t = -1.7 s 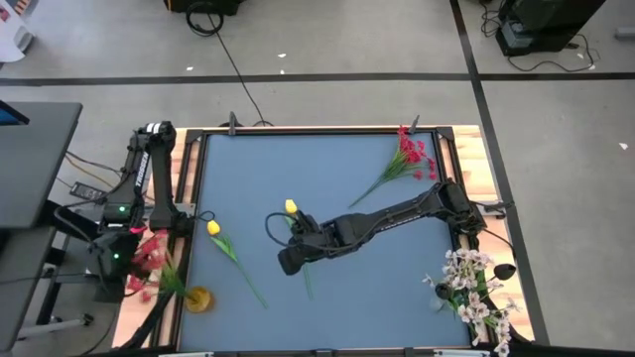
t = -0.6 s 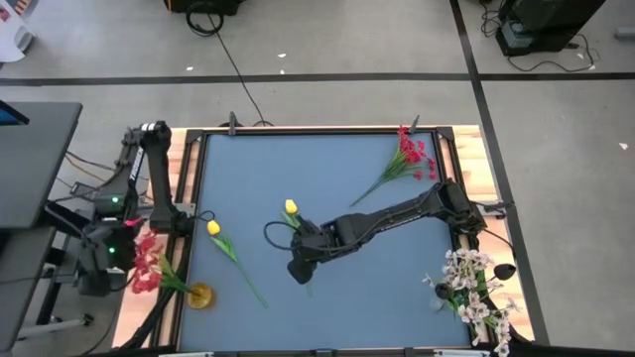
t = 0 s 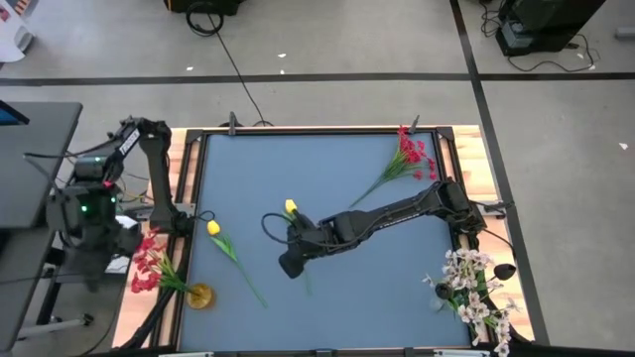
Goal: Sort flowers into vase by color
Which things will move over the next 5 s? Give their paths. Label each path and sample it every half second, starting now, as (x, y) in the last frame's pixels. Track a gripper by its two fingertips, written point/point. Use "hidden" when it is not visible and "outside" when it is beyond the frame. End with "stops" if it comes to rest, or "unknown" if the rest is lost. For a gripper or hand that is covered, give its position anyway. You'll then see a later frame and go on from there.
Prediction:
robot's left gripper: (98, 286)/(94, 294) (133, 258)/(115, 263) (170, 197)/(157, 209) (178, 192)/(167, 205) (183, 202)/(175, 217) (230, 211)/(230, 220) (256, 205)/(260, 211) (237, 211)/(246, 218) (231, 211)/(240, 221) stops
robot's right gripper: (289, 257)/(299, 248) (282, 252)/(293, 246) (286, 244)/(299, 242) (309, 242)/(322, 239) (308, 200)/(320, 194) (343, 194)/(355, 187) (307, 210)/(315, 207) (288, 224)/(295, 218) (289, 221)/(293, 217) (286, 214)/(288, 213) (279, 209)/(287, 204)

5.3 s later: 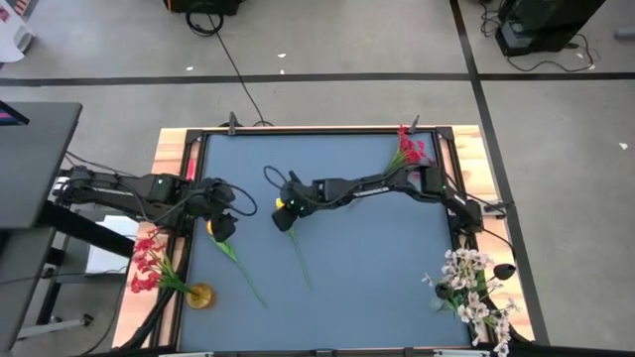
yellow tulip: (293, 234) (293, 233) (278, 200) (265, 174) (262, 176) (236, 187) (204, 216) (183, 245) (178, 246) (180, 248) (175, 254)
robot's left gripper: (231, 207)/(237, 219) (234, 205)/(240, 217) (243, 210)/(248, 222) (260, 192)/(265, 204) (262, 178)/(266, 187) (256, 189)/(256, 190) (207, 234)/(206, 235) (186, 259)/(186, 259) (179, 259)/(178, 260) (186, 258)/(185, 259) (180, 262)/(175, 264)
robot's right gripper: (280, 217)/(287, 211) (285, 216)/(289, 214) (278, 209)/(278, 209) (259, 155)/(260, 155) (252, 160)/(253, 160) (249, 163)/(251, 159) (253, 143)/(257, 138) (256, 141)/(261, 137) (257, 149)/(263, 145) (257, 153)/(262, 149) (251, 165)/(256, 161)

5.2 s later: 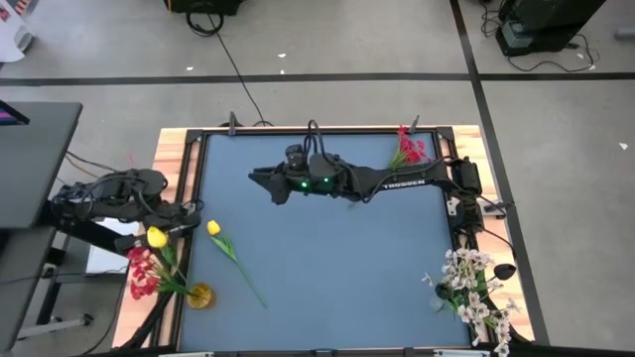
yellow tulip: (170, 258) (174, 270) stops
robot's left gripper: (176, 265)/(168, 268) (170, 266)/(156, 270) (172, 258)/(151, 268) (175, 226)/(159, 240) (211, 210)/(199, 226) (245, 201)/(241, 218) (269, 199)/(267, 213) (270, 192)/(269, 205) (272, 180)/(272, 193) (269, 184)/(269, 196) (265, 178)/(267, 189)
robot's right gripper: (249, 176)/(253, 172) (249, 189)/(253, 185) (270, 200)/(278, 199) (304, 204)/(314, 203) (318, 210)/(328, 208) (348, 216)/(358, 212) (361, 227)/(371, 221) (372, 237)/(382, 231) (376, 212)/(387, 210) (384, 208)/(395, 210) (386, 196)/(396, 200)

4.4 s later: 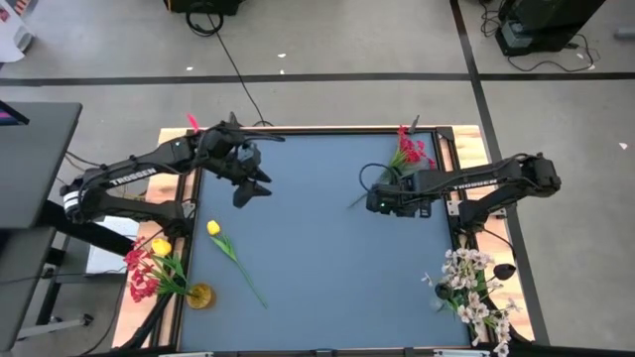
red flower bunch: (403, 164) (402, 163) (401, 163) (390, 161) (363, 157) (335, 154) (319, 156) (319, 144) (308, 141) (299, 137) (298, 141)
robot's left gripper: (270, 183)/(270, 195) (265, 178)/(267, 189) (264, 170)/(267, 182) (260, 175)/(265, 184) (257, 181)/(263, 188) (261, 184)/(265, 191) (265, 183)/(268, 193) (267, 170)/(266, 181) (270, 162)/(267, 176) (285, 160)/(279, 176) (294, 156)/(288, 172)
robot's right gripper: (384, 212)/(395, 213) (384, 197)/(394, 201) (383, 180)/(390, 187) (380, 175)/(387, 181) (380, 179)/(381, 180) (336, 177)/(336, 177) (320, 185)/(320, 185) (314, 178)/(314, 177) (303, 174)/(303, 173) stops

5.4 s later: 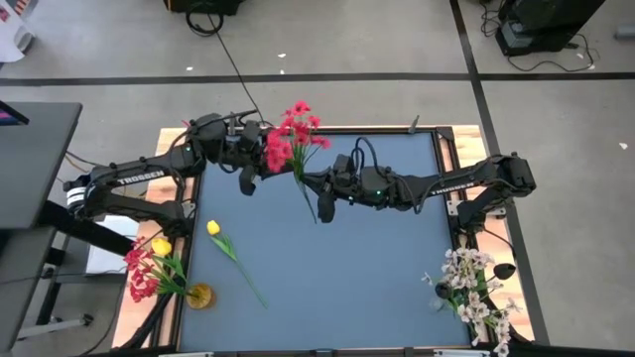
red flower bunch: (297, 146) (291, 142) (271, 174) (269, 163) (267, 152) (268, 139) (274, 121) (276, 113) (275, 112) (267, 112) (234, 121)
robot's left gripper: (296, 165)/(294, 169) (288, 169)/(288, 169) (254, 186)/(254, 186) (227, 187)/(227, 187) (243, 173)/(243, 174) (258, 163)/(258, 164) (262, 149)/(264, 161) (280, 142)/(284, 158) (286, 142)/(288, 151) (287, 143)/(287, 150) (268, 139)/(268, 140)
robot's right gripper: (299, 176)/(300, 175) (302, 173)/(305, 169) (306, 170)/(314, 164) (301, 173)/(308, 168) (262, 202)/(266, 193) (260, 191)/(260, 190) (269, 168)/(269, 168) (270, 168)/(270, 168) (270, 169)/(270, 169) (271, 169)/(271, 169) (274, 161)/(278, 154)

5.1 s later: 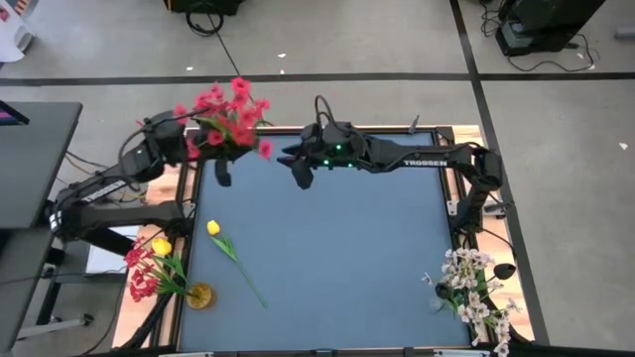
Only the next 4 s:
red flower bunch: (227, 123) (215, 153) (203, 187) (168, 214) (172, 224) (171, 229) (173, 225) (171, 222) (153, 224)
robot's left gripper: (261, 143)/(261, 143) (239, 167)/(239, 167) (227, 198)/(226, 199) (193, 232)/(193, 233) (194, 245)/(194, 245) (184, 252)/(184, 253) (184, 251)/(184, 251) (192, 245)/(191, 246) (182, 244)/(182, 244)
robot's right gripper: (277, 159)/(281, 150) (282, 155)/(288, 147) (283, 157)/(291, 153) (288, 179)/(296, 177) (278, 199)/(285, 198) (270, 207)/(276, 206) stops

